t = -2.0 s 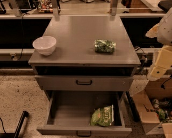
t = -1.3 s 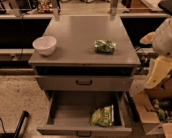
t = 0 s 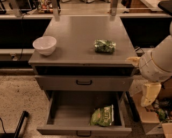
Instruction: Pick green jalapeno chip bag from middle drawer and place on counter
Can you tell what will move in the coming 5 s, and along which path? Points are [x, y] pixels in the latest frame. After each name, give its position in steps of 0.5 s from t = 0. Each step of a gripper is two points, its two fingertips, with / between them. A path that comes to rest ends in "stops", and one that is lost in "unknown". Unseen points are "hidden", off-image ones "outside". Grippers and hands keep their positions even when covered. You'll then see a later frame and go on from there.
robot gripper with yellow fingers: [126, 60]/[142, 105] [124, 64]/[149, 104] [121, 65]/[149, 104] [119, 77]/[149, 109] [119, 82]/[150, 111] [115, 88]/[146, 115] [106, 101]/[134, 126] [103, 102]/[130, 124] [99, 103]/[126, 122] [98, 105]/[122, 123] [97, 107]/[117, 122]

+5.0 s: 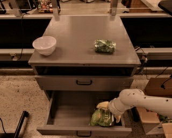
green jalapeno chip bag: [102, 117] [101, 116] [102, 115] [104, 112] [106, 110] [108, 101] [111, 94] [108, 83] [103, 64] [90, 49] [79, 39]
robot gripper with yellow fingers: [97, 107]/[117, 122] [100, 112]/[110, 120] [102, 113]/[108, 117] [104, 110]/[109, 115] [105, 108]/[111, 112] [106, 99]/[112, 102] [109, 91]/[114, 94] [105, 80]/[111, 83] [99, 59]/[104, 62] [87, 42]/[92, 45] [76, 31]/[81, 36]

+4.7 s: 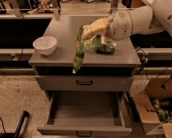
green jalapeno chip bag: [86, 44] [76, 37] [71, 37] [71, 38] [71, 35] [73, 33] [73, 34] [73, 35] [73, 35] [73, 36] [77, 38]
robot gripper with yellow fingers: [83, 36]/[88, 40] [72, 28]/[78, 33] [69, 26]/[74, 32] [70, 27]/[74, 32] [71, 24]/[75, 29] [72, 22]/[76, 27] [72, 22]/[75, 27] [70, 18]/[74, 30] [69, 10]/[74, 33] [69, 2]/[74, 35] [78, 0]/[82, 35]

